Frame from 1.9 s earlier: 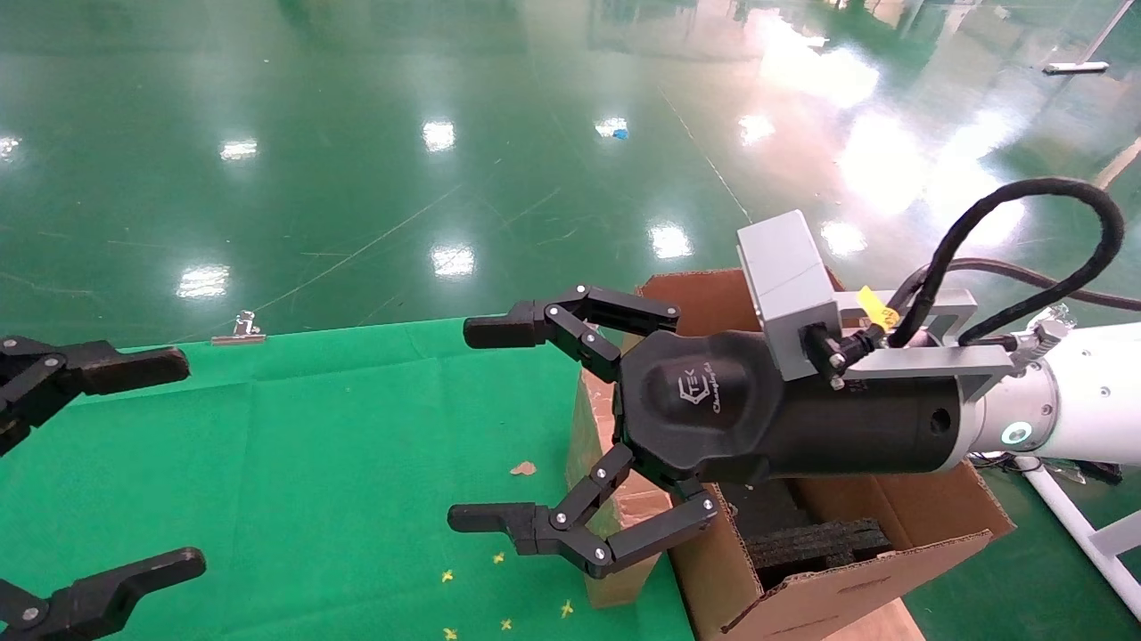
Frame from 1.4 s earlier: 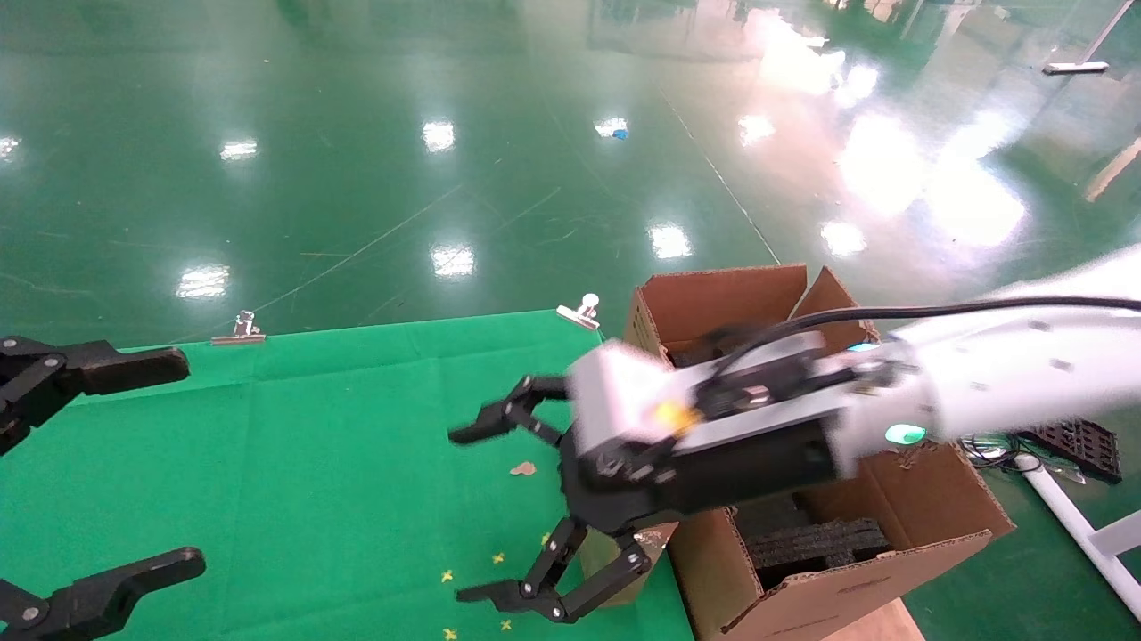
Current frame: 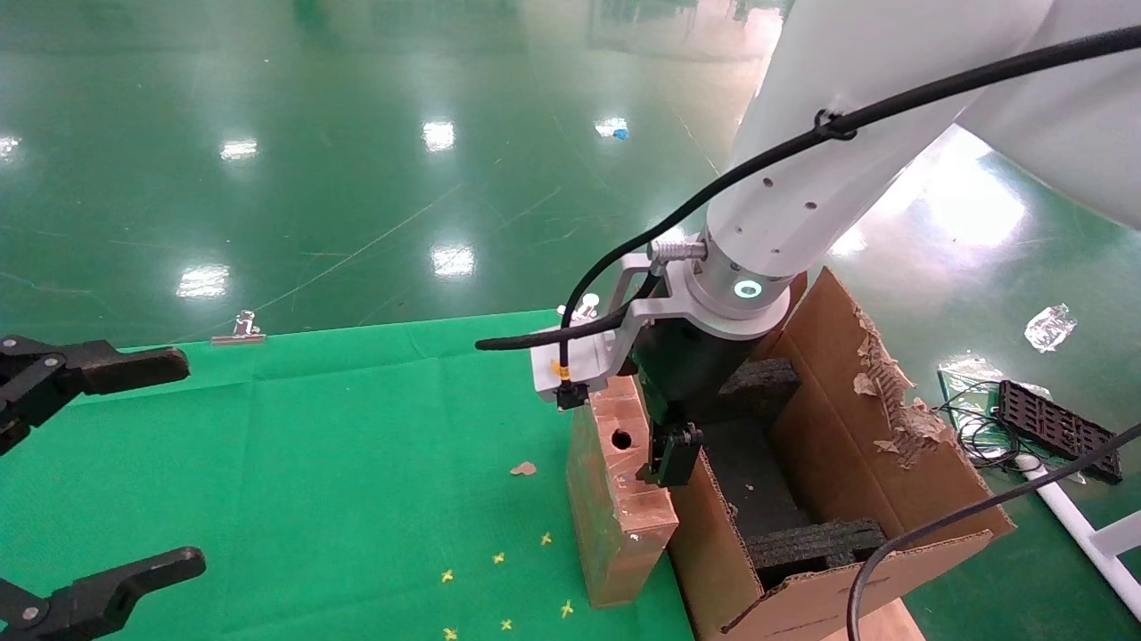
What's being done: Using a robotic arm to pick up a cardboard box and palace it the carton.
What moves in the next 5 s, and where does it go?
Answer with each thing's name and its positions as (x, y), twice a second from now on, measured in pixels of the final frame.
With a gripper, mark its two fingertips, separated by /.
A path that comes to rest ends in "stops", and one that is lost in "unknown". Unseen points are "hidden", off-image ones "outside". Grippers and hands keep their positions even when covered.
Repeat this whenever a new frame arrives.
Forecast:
small taped cardboard box: (619, 484) (619, 484) (619, 484) (619, 484) (624, 483) (636, 474) (642, 135) (824, 246) (868, 377) (874, 418) (851, 438)
robot's left gripper: outside/(41, 450) outside/(41, 450) outside/(41, 450) outside/(41, 450) outside/(47, 454) (78, 608)/(70, 470) (97, 559)/(93, 501) (99, 536)/(98, 520) (98, 549)/(95, 509) (84, 595)/(77, 477) (57, 639)/(50, 456)
robot's right gripper: (635, 471)/(618, 391) (636, 463)/(650, 388) (607, 479)/(657, 433) (593, 482)/(647, 443) (603, 494)/(650, 458) (614, 465)/(641, 442) (648, 233)/(661, 225) (796, 244)/(809, 239) (857, 368)/(870, 365) (877, 416)/(890, 413) (856, 435)/(867, 432)

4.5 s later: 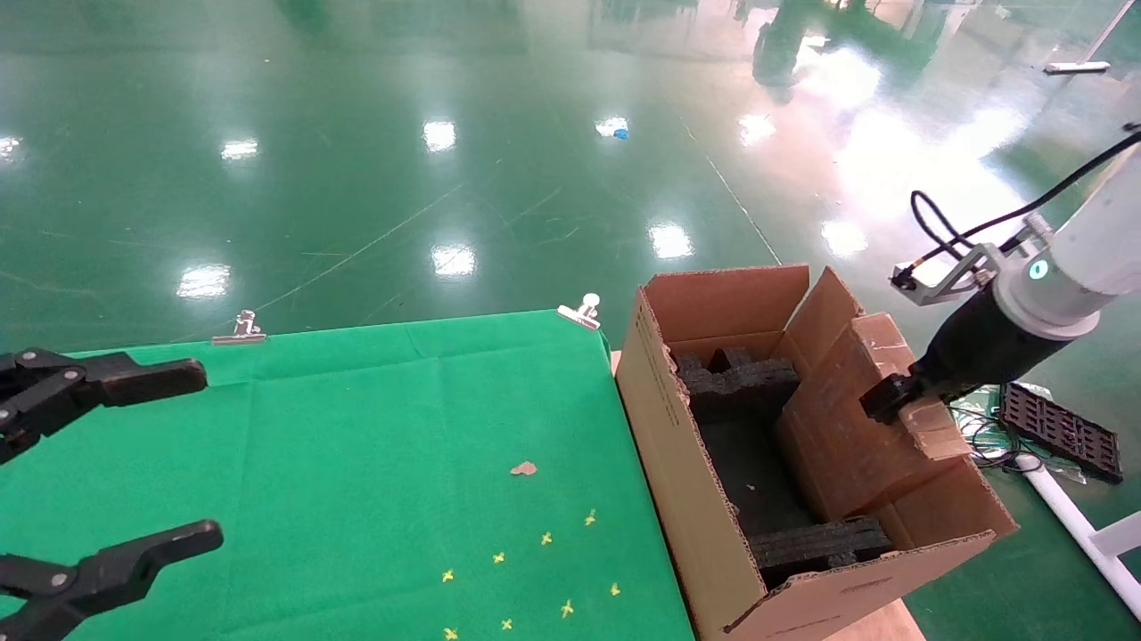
small taped cardboard box: (874, 418) (851, 438) (833, 453) (828, 453) (830, 458) (814, 465) (797, 468) stops
robot's left gripper: (84, 595)/(77, 477) (57, 639)/(50, 456) outside/(41, 450) stops
robot's right gripper: (877, 416)/(890, 413) (856, 435)/(867, 432) (829, 457)/(838, 454) (826, 459)/(835, 455) (829, 458)/(847, 451) (815, 441)/(852, 425) (802, 293)/(854, 266) (762, 237)/(814, 208) (617, 313)/(655, 279) (516, 371)/(546, 320) (471, 427)/(490, 340)

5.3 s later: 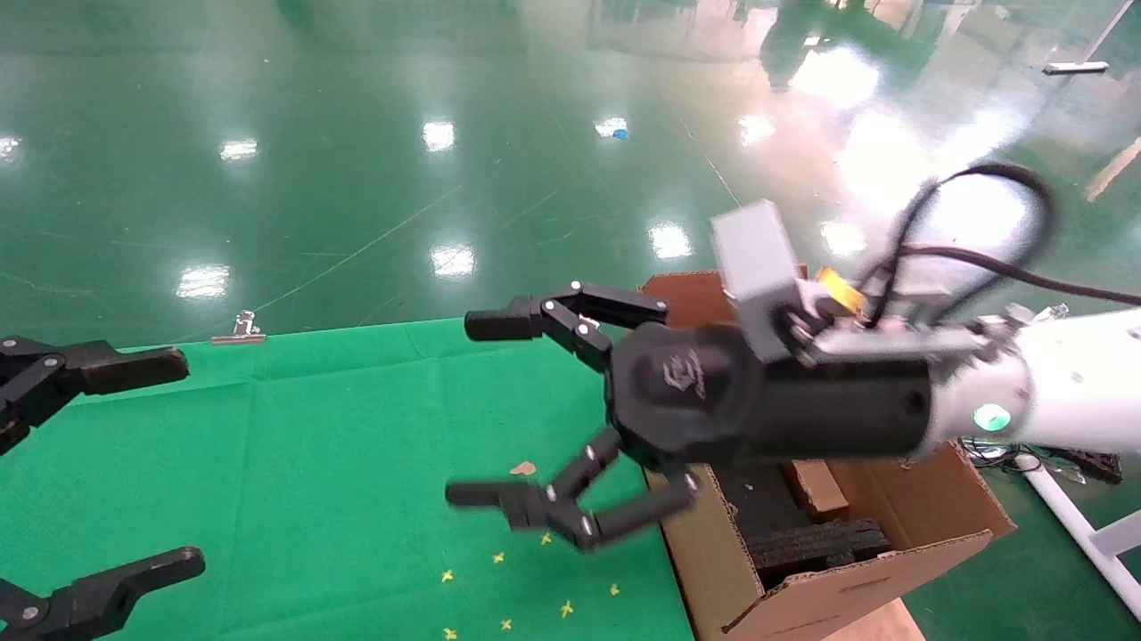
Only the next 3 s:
robot's right gripper: (470, 484)/(480, 360) (479, 537)/(482, 383) (476, 525)/(481, 377) stops

